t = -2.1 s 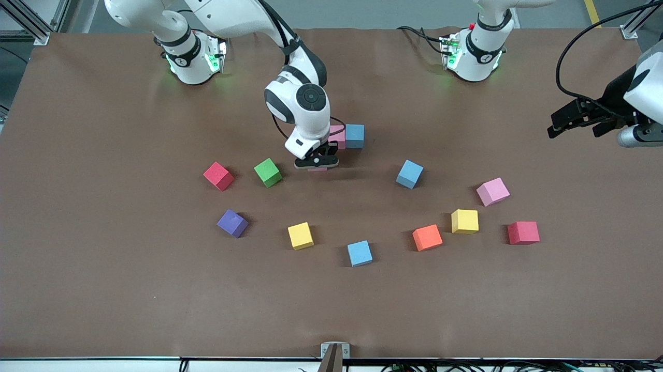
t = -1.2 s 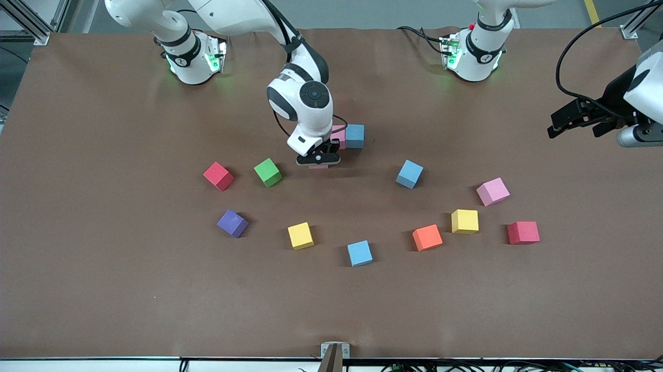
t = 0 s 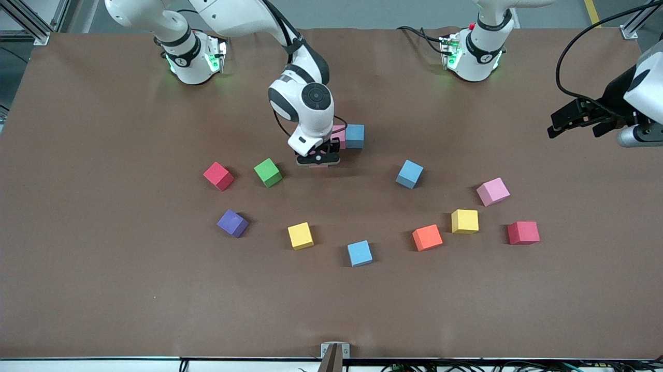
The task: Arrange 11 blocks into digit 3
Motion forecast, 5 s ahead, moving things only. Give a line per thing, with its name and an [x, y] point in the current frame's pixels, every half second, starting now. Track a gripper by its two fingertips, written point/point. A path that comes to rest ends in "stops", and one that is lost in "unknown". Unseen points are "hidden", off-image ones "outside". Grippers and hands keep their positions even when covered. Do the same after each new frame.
purple cube: [232, 223] [232, 223] [232, 223] [232, 223] [232, 223] [232, 223] [234, 224] [236, 223] [249, 217] hidden hidden
robot's right gripper: [305, 156]/[327, 155] [303, 156]/[329, 155] [289, 165]/[317, 165] [238, 195]/[267, 202] [204, 217]/[231, 227] [215, 221]/[239, 233] [217, 219]/[239, 231] [222, 221]/[236, 229] [238, 216]/[252, 219] [272, 208]/[288, 207] [301, 191]/[317, 188]

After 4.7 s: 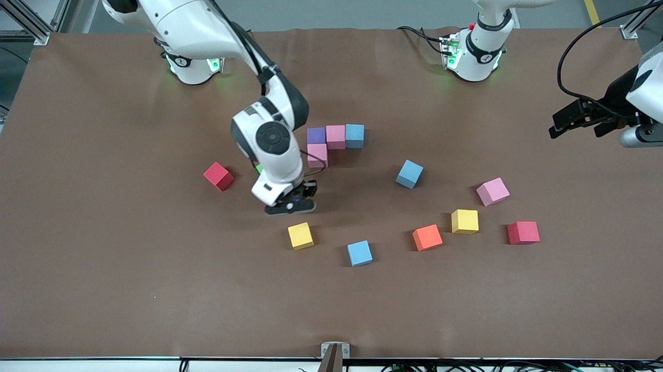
robot's right gripper: [288, 200]/[304, 198] [303, 192]/[318, 189] [307, 185]/[321, 183] [309, 182]/[324, 180] stops

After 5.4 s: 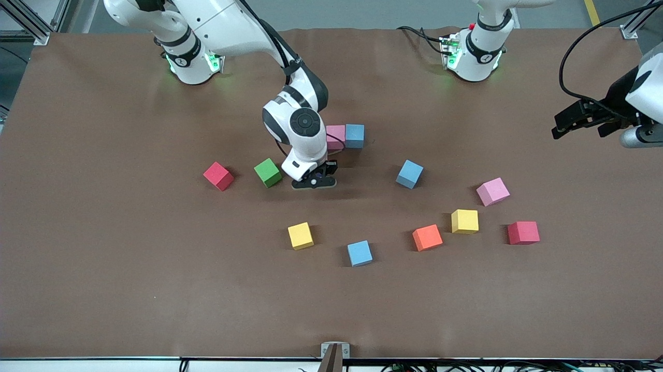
robot's left gripper: [555, 136]/[598, 134] [553, 134]/[595, 132] [547, 131]/[590, 130] [546, 133]/[588, 131] [530, 150]/[572, 148] [499, 166]/[537, 163] [457, 177]/[488, 165] [426, 182]/[446, 162] [416, 183]/[426, 159] [413, 184]/[422, 161] [409, 187]/[417, 167]
robot's right gripper: [308, 177]/[323, 176] [308, 177]/[323, 176] [308, 177]/[323, 176] [308, 177]/[323, 175] [302, 174]/[328, 172] [302, 176]/[328, 174] [274, 181]/[303, 182] [214, 198]/[245, 203] [165, 206]/[197, 209] [157, 207]/[190, 211] [187, 210]/[216, 222]

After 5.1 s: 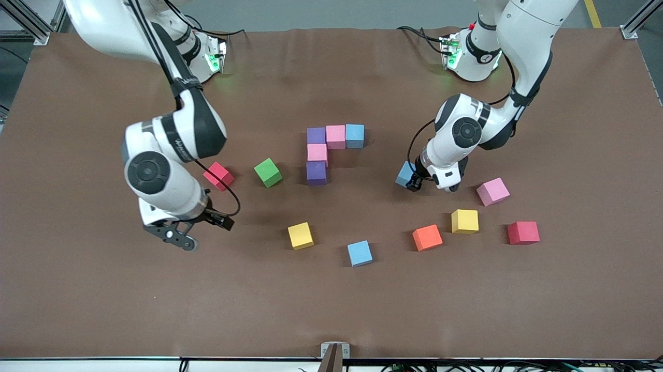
light blue cube: [408, 175] [372, 177] [343, 171] [338, 170] [337, 171] stops
robot's left gripper: [409, 186]/[415, 170] [376, 188]/[379, 172] [346, 180]/[345, 164] [342, 178]/[341, 162] [342, 181]/[341, 164] [342, 182]/[341, 166] [339, 183]/[338, 167] [340, 185]/[338, 164] [341, 188]/[340, 163] [345, 187]/[344, 160] [383, 221]/[390, 193]
robot's right gripper: [196, 212]/[224, 225] [221, 219]/[247, 236] [235, 222]/[259, 241] [235, 215]/[259, 233] [242, 188]/[264, 203] [259, 166]/[280, 182] [264, 159]/[284, 175] [260, 161]/[279, 177] [258, 163]/[277, 179] [257, 169]/[269, 180] [262, 176]/[277, 183]

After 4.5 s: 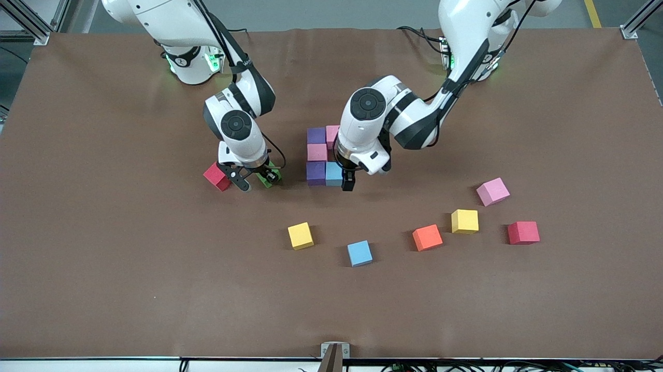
green cube: [268, 174] [273, 179] [282, 185] [300, 189] [312, 192] [317, 192] stops
orange cube: [427, 238] [427, 238] [427, 238] [427, 238] [427, 238] [426, 238] [424, 238] [416, 228] [405, 214] [389, 199] [376, 187]
robot's left gripper: [344, 186]/[343, 159] [381, 219]/[387, 191] [419, 241]/[434, 216] [430, 246]/[452, 229] [427, 249]/[449, 233] [421, 251]/[443, 235] [420, 248]/[435, 237] [413, 243]/[423, 228] [408, 227]/[413, 209] [394, 210]/[394, 191] [383, 197]/[381, 179]
robot's right gripper: [256, 168]/[270, 180] [262, 176]/[276, 183] [268, 188]/[285, 188] [292, 193]/[309, 192] [299, 193]/[315, 191] [303, 195]/[319, 193] stops

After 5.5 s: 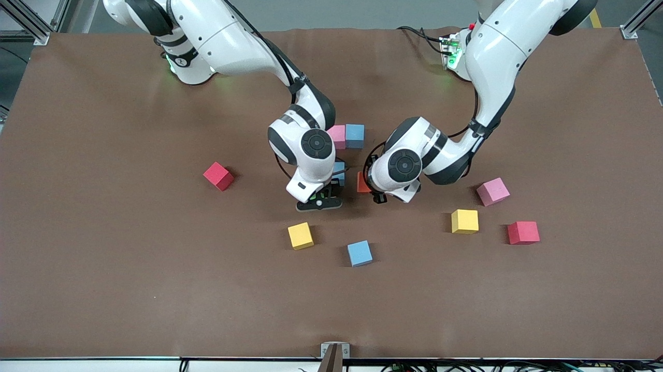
orange cube: [367, 182] [360, 179] [356, 178] stops
robot's left gripper: [372, 191]/[368, 174] [365, 189]/[360, 172] [361, 187]/[357, 170] [360, 186]/[356, 169] [359, 183]/[355, 167] [358, 184]/[354, 168] [359, 184]/[355, 168] [361, 189]/[356, 164] [366, 190]/[361, 164] [370, 190]/[366, 162] [392, 202]/[392, 173]
robot's right gripper: [306, 196]/[322, 194] [302, 196]/[326, 194] [298, 200]/[325, 198] [265, 217]/[295, 217] [258, 219]/[288, 219] [244, 224]/[274, 227] [284, 210]/[312, 213] [289, 206]/[317, 207] [294, 201]/[321, 202] [297, 195]/[324, 196] [296, 193]/[323, 193]

